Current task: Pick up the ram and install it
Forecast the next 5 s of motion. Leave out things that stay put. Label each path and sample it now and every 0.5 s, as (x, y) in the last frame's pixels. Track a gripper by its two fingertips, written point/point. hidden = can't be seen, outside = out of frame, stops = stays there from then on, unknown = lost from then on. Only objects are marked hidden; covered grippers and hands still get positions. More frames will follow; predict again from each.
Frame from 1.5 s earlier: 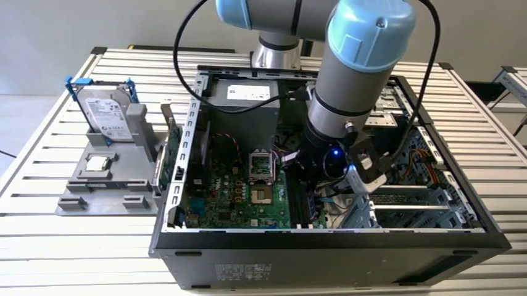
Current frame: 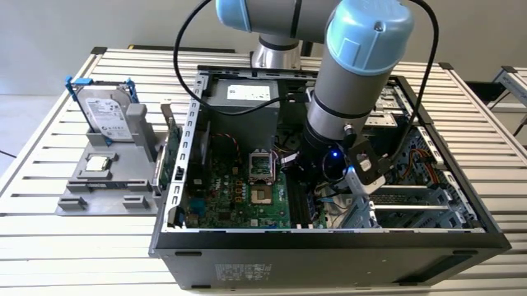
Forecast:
gripper: (308, 189)/(308, 189) (308, 189)/(308, 189) (308, 189)/(308, 189) (308, 188)/(308, 188) (307, 188)/(307, 188) (307, 188)/(307, 188) (306, 189)/(306, 189) (306, 189)/(306, 189) (306, 189)/(306, 189) (330, 185)/(285, 186) (330, 185)/(285, 186)

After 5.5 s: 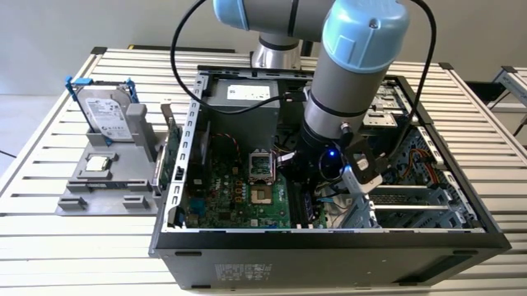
gripper: (330, 185)/(285, 186) (332, 180)/(286, 181) (335, 175)/(287, 176) (336, 173)/(288, 174) (336, 173)/(288, 174) (335, 175)/(287, 176) (333, 178)/(287, 179) stops

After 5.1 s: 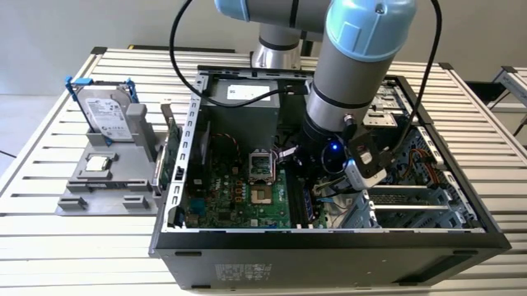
gripper: (332, 181)/(286, 182) (332, 181)/(286, 182) (308, 186)/(308, 186) stops

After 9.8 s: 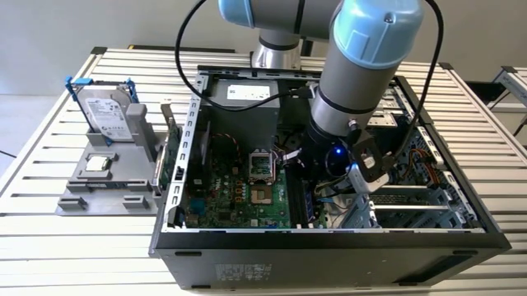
gripper: (310, 187)/(310, 187) (310, 188)/(310, 188) (310, 188)/(310, 188) (310, 188)/(310, 188) (310, 188)/(310, 188) (310, 188)/(310, 188) (319, 187)/(302, 187) (334, 185)/(288, 185) (335, 183)/(289, 183) (337, 177)/(290, 177) (312, 181)/(312, 181)

